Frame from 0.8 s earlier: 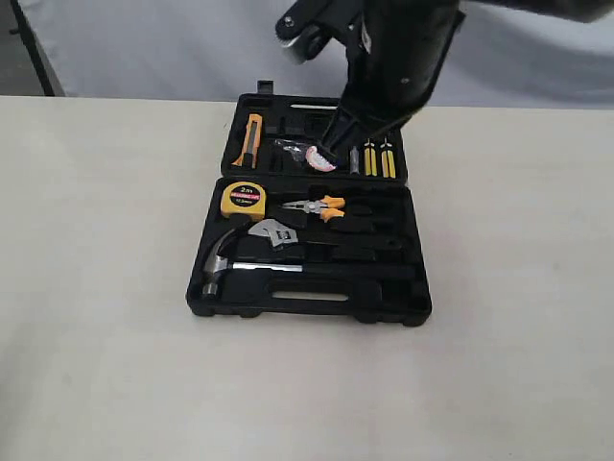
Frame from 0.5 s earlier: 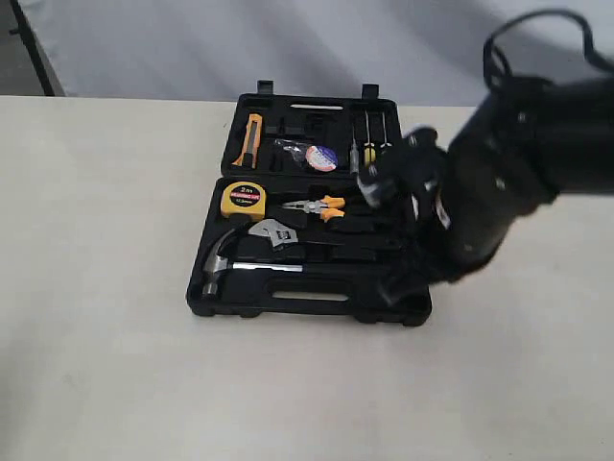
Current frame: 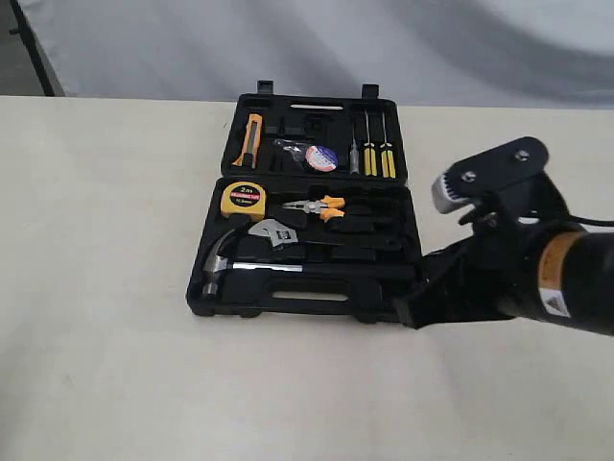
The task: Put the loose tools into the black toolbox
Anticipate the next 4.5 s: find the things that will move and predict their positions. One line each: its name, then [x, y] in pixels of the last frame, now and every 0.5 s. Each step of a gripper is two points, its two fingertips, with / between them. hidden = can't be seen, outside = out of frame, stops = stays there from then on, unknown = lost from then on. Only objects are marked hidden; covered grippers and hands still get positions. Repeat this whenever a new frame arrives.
robot's right gripper: [436, 260]/[436, 260] [531, 331]/[531, 330] outside outside stops

